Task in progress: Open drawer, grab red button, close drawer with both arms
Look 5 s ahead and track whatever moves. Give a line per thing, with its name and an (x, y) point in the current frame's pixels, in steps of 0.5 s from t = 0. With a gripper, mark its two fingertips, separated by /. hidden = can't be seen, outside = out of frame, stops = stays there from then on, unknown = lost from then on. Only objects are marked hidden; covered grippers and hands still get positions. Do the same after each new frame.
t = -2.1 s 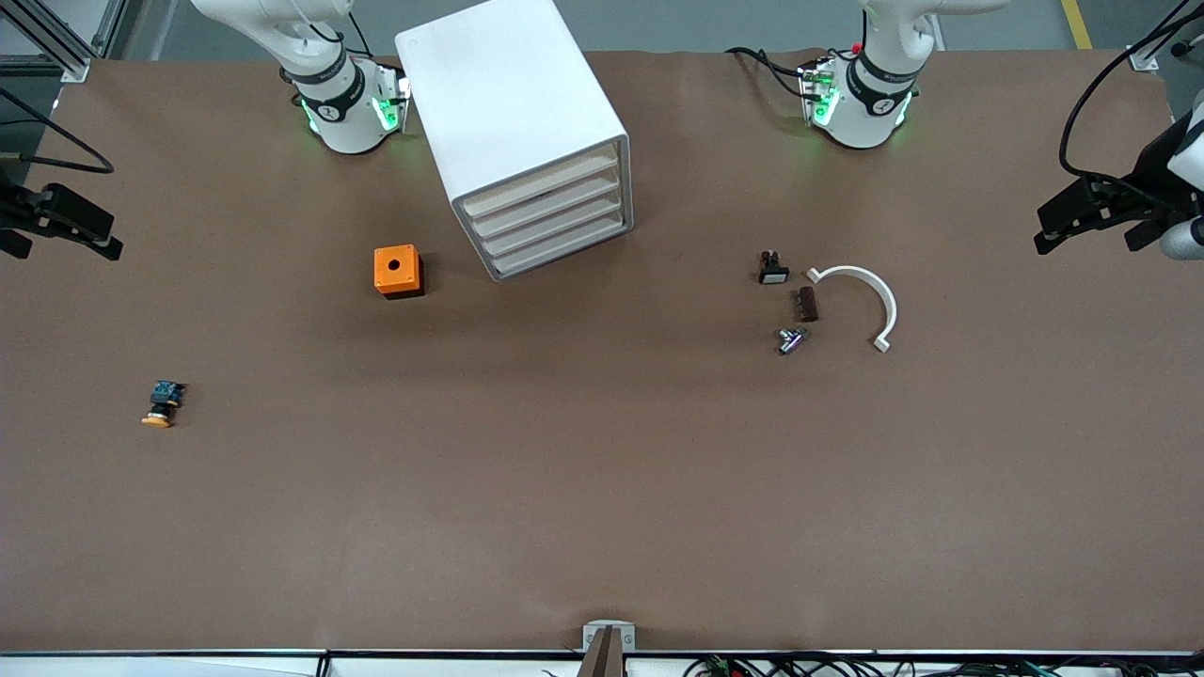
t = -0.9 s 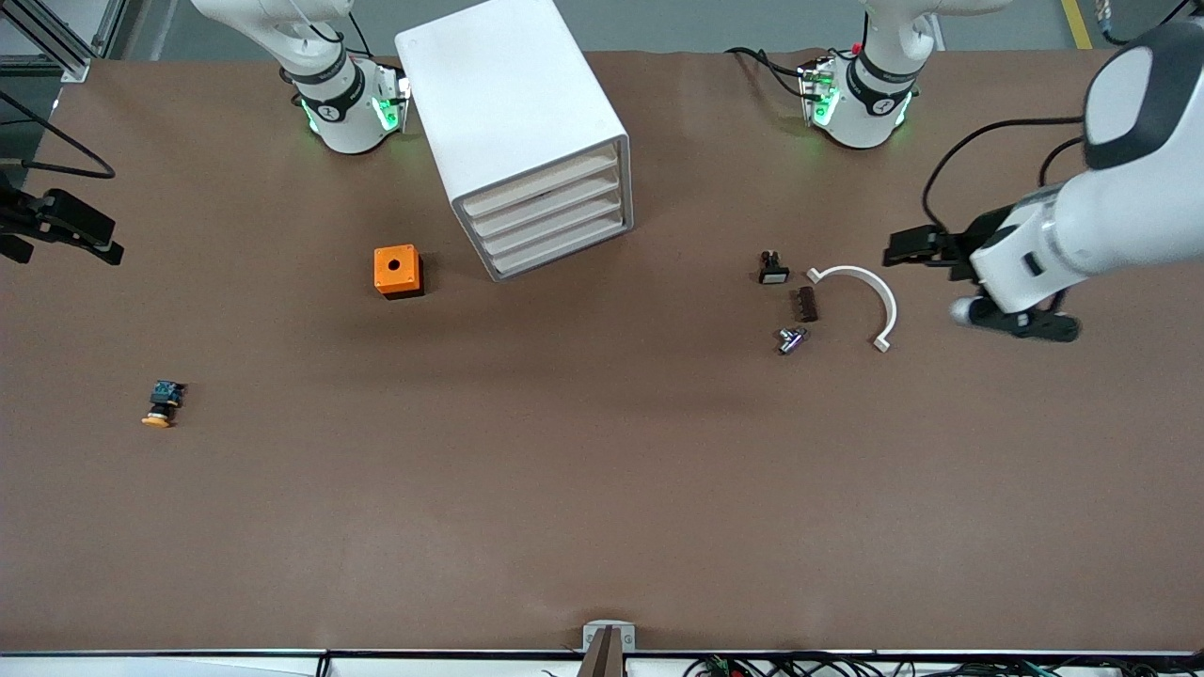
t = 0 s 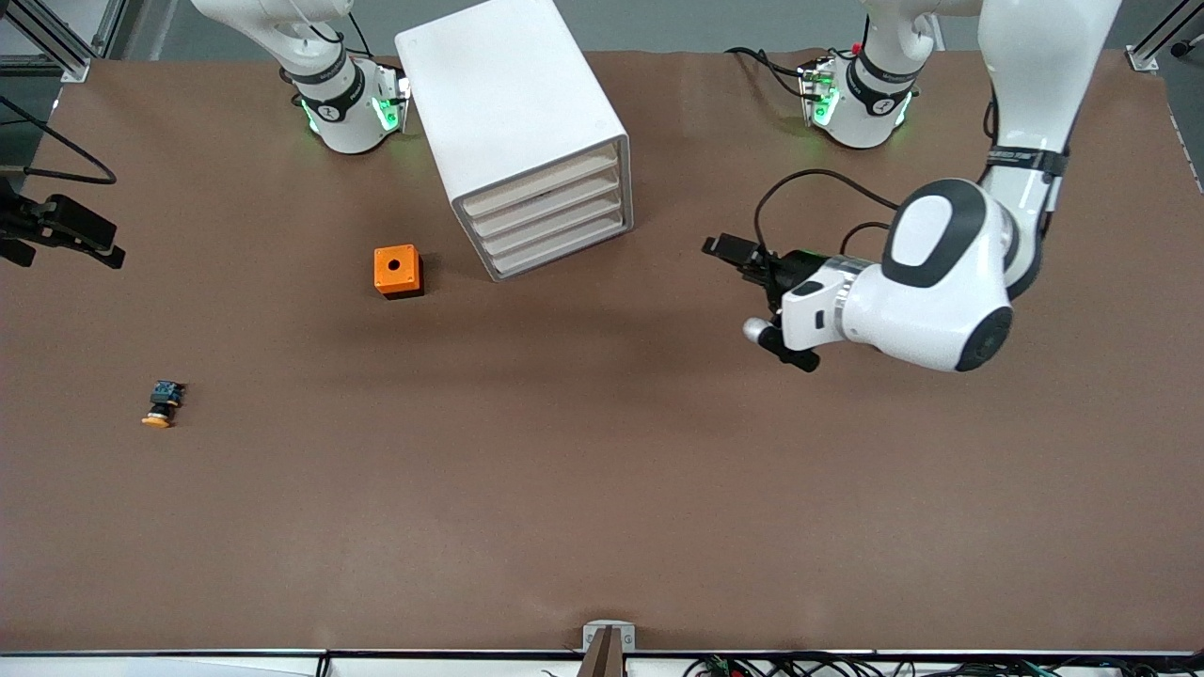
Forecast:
white drawer: (523, 143) (523, 143) (523, 143) (523, 143) (523, 143) (523, 143) (523, 143) (525, 148) (531, 167) (539, 188) (549, 215)
red push button: hidden hidden hidden hidden hidden hidden hidden hidden hidden (536, 224) (547, 251)
robot's left gripper: (704, 246)/(741, 271) (646, 236)/(670, 267) (631, 231)/(643, 258) (607, 201)/(615, 229) (579, 192)/(586, 221) (557, 187)/(563, 211) (556, 193)/(559, 205) (556, 197)/(557, 202) (557, 206)/(558, 210) (569, 239)/(570, 244) (589, 284)/(590, 288)
robot's right gripper: (35, 259)/(118, 261) (33, 266)/(114, 269) (36, 278)/(115, 282) (38, 272)/(117, 276) (42, 266)/(121, 271) (36, 265)/(114, 270) (37, 264)/(115, 269) (39, 264)/(117, 269) (42, 262)/(120, 267) (61, 258)/(137, 265) (194, 225)/(265, 247)

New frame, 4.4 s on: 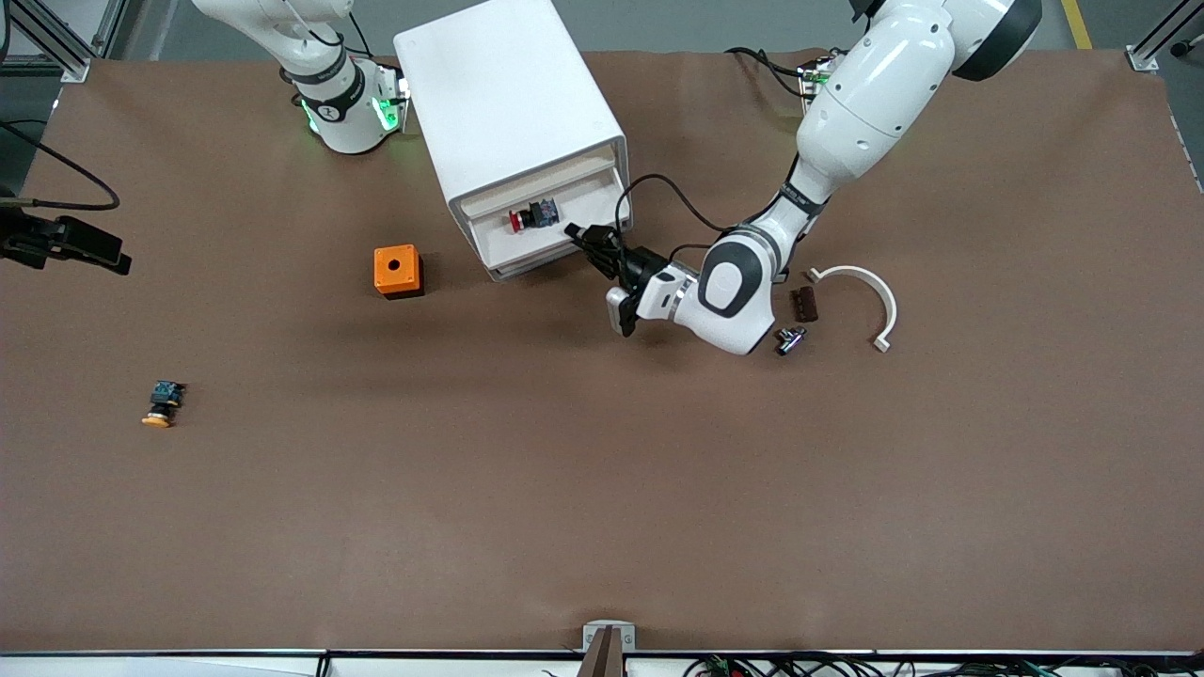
white drawer: (536, 181) (546, 208) (557, 235) (563, 250) stops
red push button: (532, 216) (544, 243) (556, 270) (563, 286) (563, 286) (563, 286) (563, 286) (563, 286) (563, 286) (563, 286) (460, 300)
robot's left gripper: (565, 228)/(566, 233) (582, 271)/(583, 275) (591, 295)/(592, 299) (595, 305)/(599, 318) (623, 326)/(642, 350) (672, 349)/(696, 376) (728, 372)/(760, 399) (779, 381)/(823, 410) (806, 394)/(860, 417) (763, 389)/(821, 393) (761, 397)/(816, 381)
robot's right gripper: (48, 261)/(125, 266) (153, 236)/(226, 253) (288, 197)/(352, 229) (370, 194)/(422, 237) (453, 218)/(491, 268) (518, 248)/(545, 300) (539, 262)/(564, 311) (552, 254)/(578, 300) (551, 257)/(577, 304) (561, 270)/(574, 292) (547, 266)/(560, 289)

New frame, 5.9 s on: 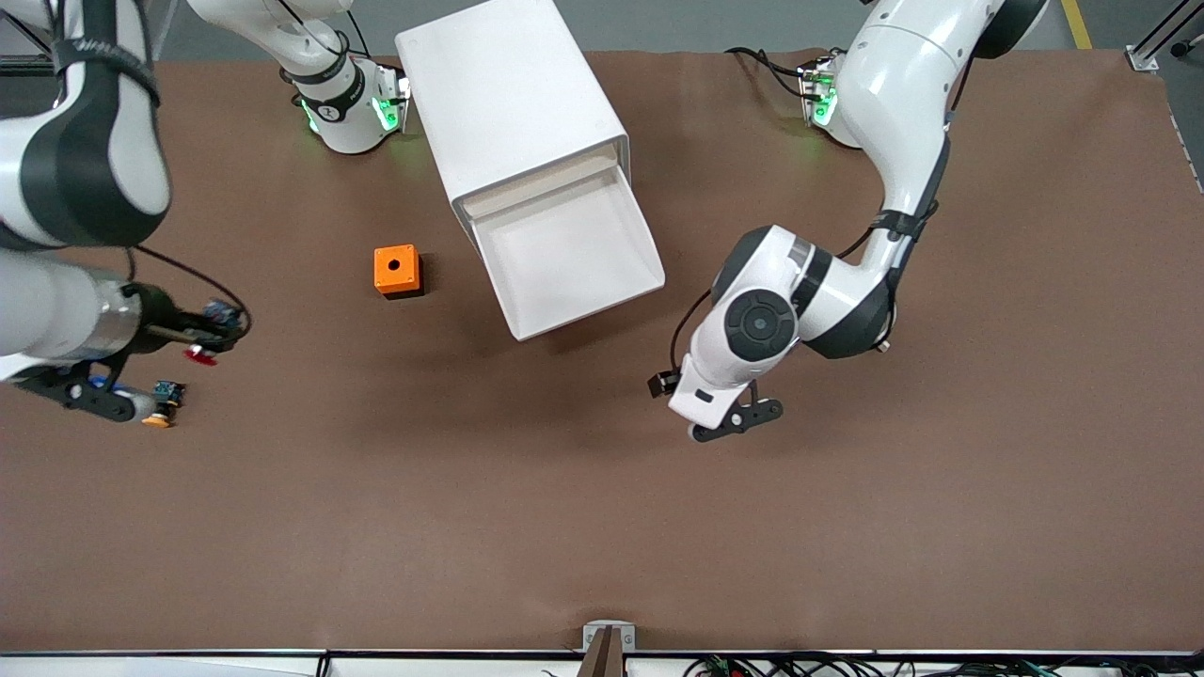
white drawer: (563, 250) (563, 250) (563, 250) (554, 225) (542, 192) (530, 161) (524, 147) stops
red push button: (213, 333) (173, 390) (194, 410) (210, 416) (220, 419) (227, 421) (232, 422) stops
robot's left gripper: (664, 388)/(716, 371) (622, 363)/(672, 346) (586, 335)/(635, 317) (560, 310)/(608, 291) (536, 281)/(583, 262) (518, 259)/(565, 241) (503, 249)/(550, 229) (495, 244)/(541, 224) (534, 299)/(583, 284) (626, 359)/(680, 350) (747, 396)/(806, 391)
robot's right gripper: (201, 324)/(232, 334) (163, 391)/(191, 392) (185, 409)/(212, 409) (201, 415)/(227, 414) (208, 416)/(233, 415) (215, 419)/(239, 418) (222, 420)/(246, 420) (213, 421)/(253, 420) (170, 404)/(226, 403) (119, 356)/(184, 355) (109, 285)/(178, 287)

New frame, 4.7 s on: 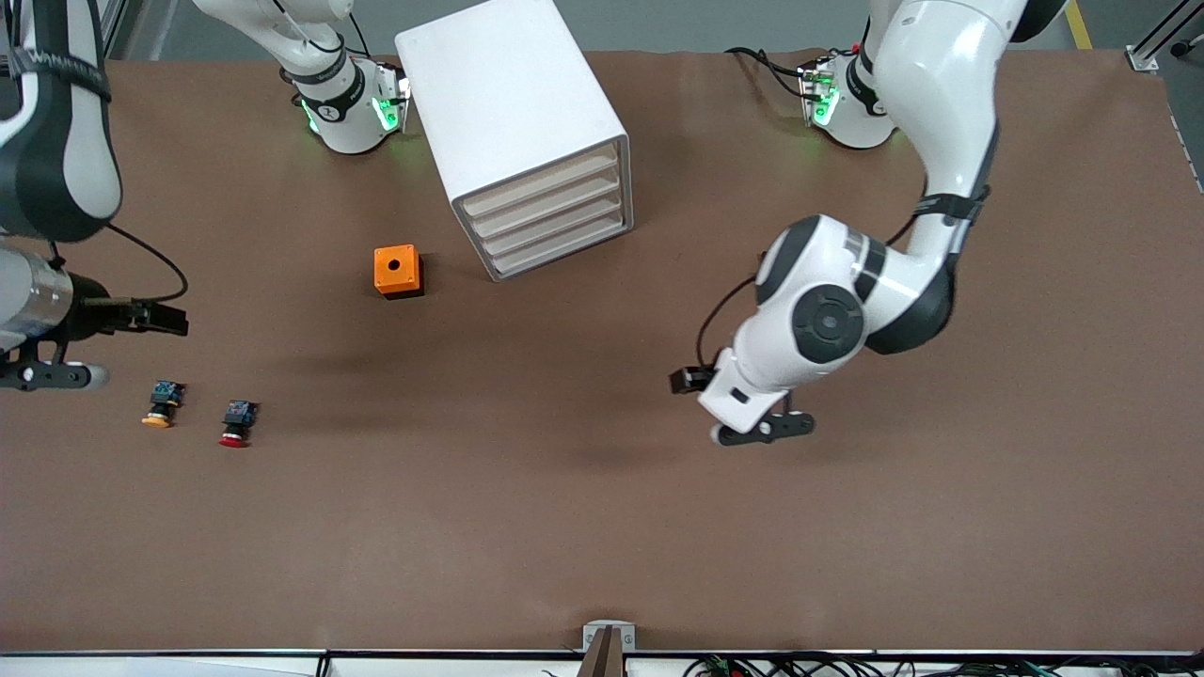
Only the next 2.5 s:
robot's left gripper: (681, 386)/(737, 379) (809, 402)/(871, 400) (962, 358)/(1036, 361) (1029, 274)/(1114, 273) (1025, 241)/(1106, 239) (1025, 232)/(1106, 229)
robot's right gripper: (115, 328)/(182, 329) (94, 258)/(166, 261) (39, 206)/(118, 209) stops

